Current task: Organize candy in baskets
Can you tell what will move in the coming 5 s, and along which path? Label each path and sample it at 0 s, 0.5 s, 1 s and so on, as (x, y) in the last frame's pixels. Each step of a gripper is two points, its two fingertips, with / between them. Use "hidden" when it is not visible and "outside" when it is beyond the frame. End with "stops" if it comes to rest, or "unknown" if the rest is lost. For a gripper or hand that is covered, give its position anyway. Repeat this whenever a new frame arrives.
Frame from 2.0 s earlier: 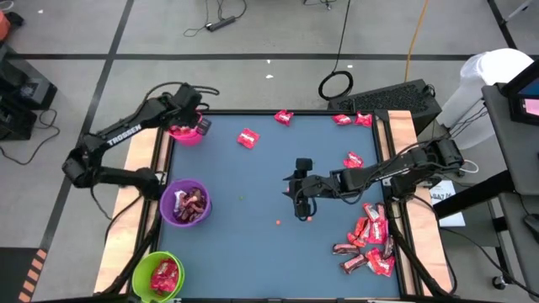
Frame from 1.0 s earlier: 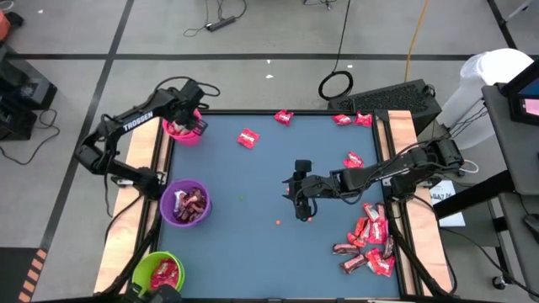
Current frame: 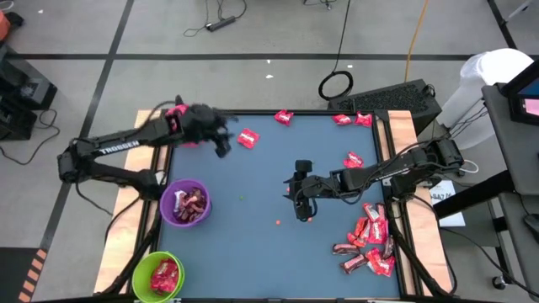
small red wrapped candy bar: (371, 212) (371, 212) (371, 212) (371, 212) (369, 213) hidden (280, 186) (269, 176) (267, 175) (265, 174) (254, 160)
robot's left gripper: (225, 122)/(232, 133) (252, 150)/(255, 164) (256, 160)/(259, 173) (256, 160)/(258, 173) (256, 160)/(258, 173) (256, 159)/(259, 172) (261, 169)/(261, 182) (266, 173)/(266, 187) (267, 172)/(267, 185) (267, 175)/(267, 180) (258, 165)/(258, 170)
robot's right gripper: (284, 195)/(284, 183) (305, 198)/(307, 187) (354, 213)/(361, 204) (371, 218)/(380, 211) (374, 216)/(376, 214) (323, 213)/(323, 212) (285, 191)/(286, 190) (272, 180)/(272, 179) (268, 181)/(268, 180) (267, 184)/(267, 178) (282, 187)/(282, 178)

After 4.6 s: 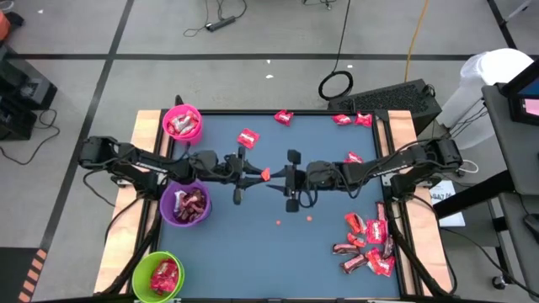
small red wrapped candy bar: (265, 174) (251, 157) (214, 123) (191, 115) (186, 123) hidden hidden (187, 120) stops
robot's left gripper: (267, 175)/(267, 180) (252, 159)/(253, 164) (210, 126)/(213, 129) (182, 112)/(187, 114) (185, 119)/(189, 121) (181, 117)/(190, 123) (198, 107)/(209, 116) (233, 135)/(238, 149) (250, 157)/(252, 171) stops
robot's right gripper: (267, 185)/(267, 178) (284, 188)/(284, 179) (285, 191)/(285, 182) (285, 193)/(285, 184) (285, 193)/(285, 184) (285, 193)/(285, 184) (285, 193)/(285, 184) (308, 210)/(310, 198) (349, 229)/(356, 219) (359, 232)/(364, 227) (342, 224)/(342, 224)

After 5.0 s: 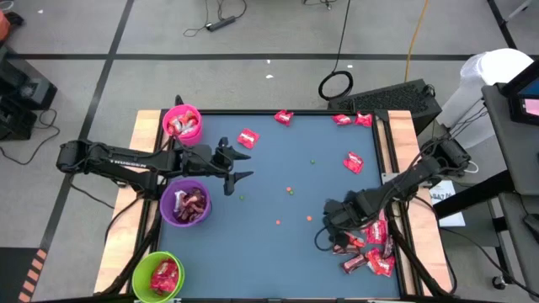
small red wrapped candy bar: hidden (296, 194) (279, 173) (274, 171) (255, 157) (226, 136) hidden hidden hidden (182, 126) (182, 125)
robot's left gripper: (251, 159)/(253, 173) (253, 159)/(255, 173) (269, 169)/(269, 184) (273, 168)/(274, 179) (269, 172)/(269, 174) (230, 136)/(232, 140) (191, 117)/(195, 119) (179, 117)/(182, 119) (182, 123)/(185, 126) (179, 118)/(187, 124) (189, 107)/(200, 115)
robot's right gripper: (342, 224)/(342, 224) (299, 199)/(299, 199) (278, 177)/(278, 176) (272, 179)/(272, 178) (276, 186)/(277, 178) (286, 188)/(286, 179) (285, 181)/(287, 172) (285, 185)/(286, 176) (285, 185)/(286, 176) (286, 186)/(287, 177) (294, 200)/(294, 191)

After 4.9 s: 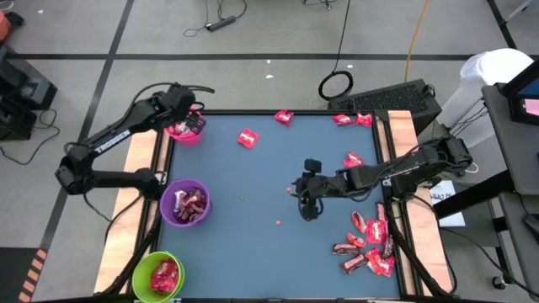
red Skittles packet: (248, 138) (248, 138) (248, 138) (248, 138) (248, 138) (248, 139) (250, 139) (253, 146) (257, 155) stops
robot's left gripper: (182, 106)/(193, 114) (224, 123)/(231, 133) (246, 136)/(251, 146) (252, 133)/(258, 142) (246, 129)/(254, 137) (242, 133)/(250, 140) (246, 138)/(250, 142) (250, 145)/(250, 145) (258, 150)/(258, 150) (251, 142)/(258, 151) (254, 149)/(260, 158)
robot's right gripper: (292, 194)/(292, 185) (297, 208)/(297, 200) stops

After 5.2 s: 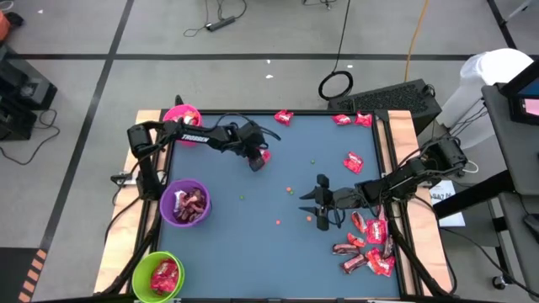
red Skittles packet: (260, 156) (263, 161) (263, 168) (252, 183) (229, 213) (202, 244) (182, 261) (169, 271) stops
robot's left gripper: (256, 151)/(259, 156) (259, 154)/(259, 154) (263, 161)/(263, 161) (250, 177)/(250, 177) (229, 207)/(229, 207) (202, 237)/(202, 237) (175, 259)/(175, 259) (166, 263)/(167, 265) (180, 248)/(182, 257) (211, 195)/(215, 207) (221, 179)/(225, 190)
robot's right gripper: (299, 208)/(300, 199) (299, 207)/(300, 199) (299, 207)/(300, 199) (299, 207)/(300, 199) (299, 207)/(300, 199) (298, 206)/(299, 198) (298, 206)/(299, 198) (298, 207)/(299, 198) (298, 213)/(298, 204) (295, 208)/(295, 200) (284, 168)/(290, 158)

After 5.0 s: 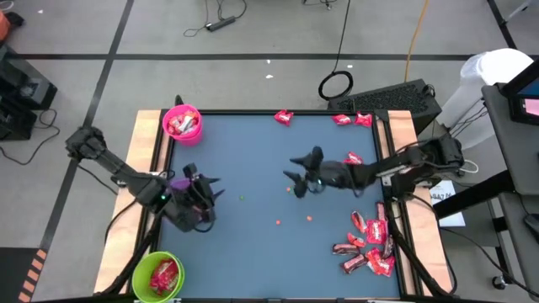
red Skittles packet: (284, 117) (284, 117) (283, 117) (278, 117) (275, 118) (275, 118) (272, 120) (268, 134) (263, 155) (259, 171) (259, 172)
robot's left gripper: (220, 179)/(224, 190) (238, 179)/(239, 189) (243, 169)/(245, 179) (242, 170)/(244, 180) (242, 169)/(244, 179) (242, 169)/(244, 179) (242, 169)/(244, 179) (241, 166)/(243, 176) (243, 170)/(245, 180) (251, 171)/(254, 185) (259, 165)/(263, 178)
robot's right gripper: (284, 171)/(290, 161) (291, 130)/(300, 123) (290, 121)/(298, 117) (282, 119)/(290, 116) (281, 113)/(288, 110) (279, 117)/(285, 114) (280, 117)/(280, 117) (270, 125)/(271, 125) (268, 163)/(268, 163) (265, 166)/(265, 166) (264, 172)/(264, 172)

